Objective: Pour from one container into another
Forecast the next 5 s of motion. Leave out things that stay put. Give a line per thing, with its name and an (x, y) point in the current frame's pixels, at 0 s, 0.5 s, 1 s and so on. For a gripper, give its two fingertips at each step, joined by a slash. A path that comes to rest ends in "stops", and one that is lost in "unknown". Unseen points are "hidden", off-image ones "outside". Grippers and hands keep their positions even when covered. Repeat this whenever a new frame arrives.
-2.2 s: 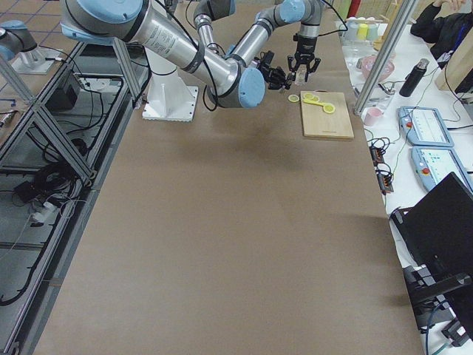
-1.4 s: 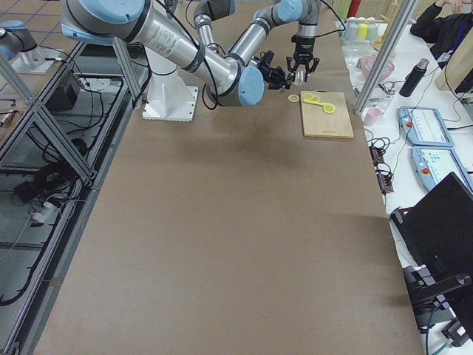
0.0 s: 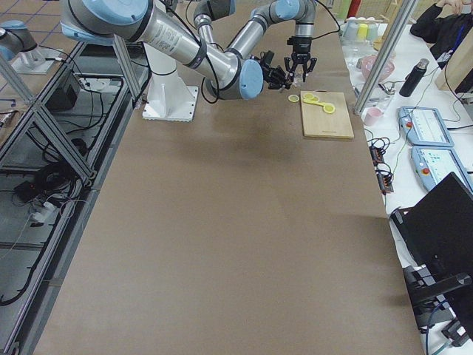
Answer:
small clear glass: (298, 78) (298, 77) (299, 77) (300, 76) (302, 74) (302, 86) (302, 98) (302, 106) hidden hidden hidden
metal jigger: (287, 82) (287, 82) (287, 82) (288, 81) (288, 81) hidden hidden hidden hidden (270, 27) (265, 29)
robot's left gripper: (296, 82)/(295, 85) (297, 81)/(295, 84) (297, 81)/(295, 84) (296, 81)/(295, 84) (297, 80)/(296, 83) (301, 71)/(299, 74) (304, 58)/(302, 61) (296, 49)/(295, 51) (292, 38)/(291, 40) (281, 27)/(281, 29) (273, 26)/(273, 27)
robot's right gripper: (293, 83)/(302, 83) (294, 83)/(303, 83) (294, 83)/(304, 83) (294, 80)/(304, 80) (298, 79)/(308, 79) (308, 83)/(319, 83) (306, 96)/(318, 96) (290, 116)/(302, 115) (275, 136)/(286, 135) (273, 158)/(283, 157) (278, 171)/(288, 171)

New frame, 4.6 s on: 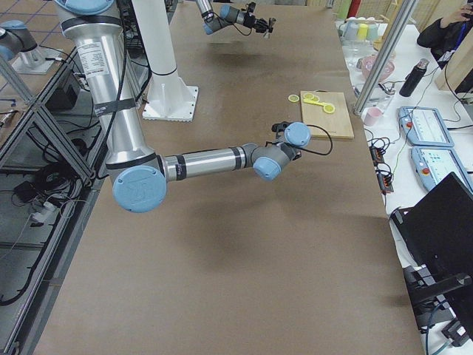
metal jigger: (270, 27) (264, 29) (261, 31) (260, 33) (259, 34) stops
robot's left gripper: (279, 26)/(279, 28) (272, 26)/(272, 28) (270, 30)/(270, 31) (269, 30)/(269, 32) (269, 31)/(269, 33) (267, 30)/(268, 35) (265, 27)/(266, 35) (264, 21)/(265, 29) (264, 15)/(264, 24) (263, 11)/(263, 20) (263, 23)/(259, 33)
robot's right gripper: (273, 162)/(284, 161) (279, 172)/(290, 172) (285, 174)/(295, 174) (286, 177)/(297, 177) (288, 179)/(298, 179) stops

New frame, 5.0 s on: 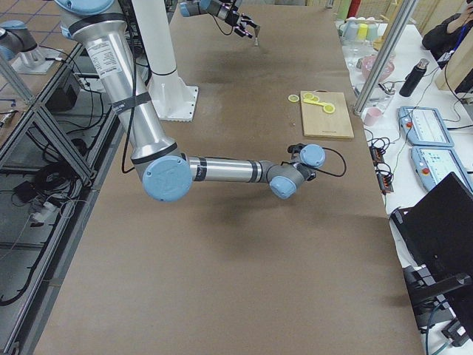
robot's left gripper: (263, 23)/(259, 33) (279, 19)/(276, 27) (284, 2)/(286, 9) outside outside outside outside outside outside outside outside
robot's right gripper: (286, 181)/(300, 181) (286, 181)/(300, 181) (284, 180)/(302, 180) (284, 174)/(304, 173) (289, 160)/(309, 162) (306, 149)/(326, 156) (320, 160)/(339, 172) (327, 188)/(342, 207) (313, 205)/(322, 227) (287, 219)/(290, 245) (273, 232)/(275, 259)

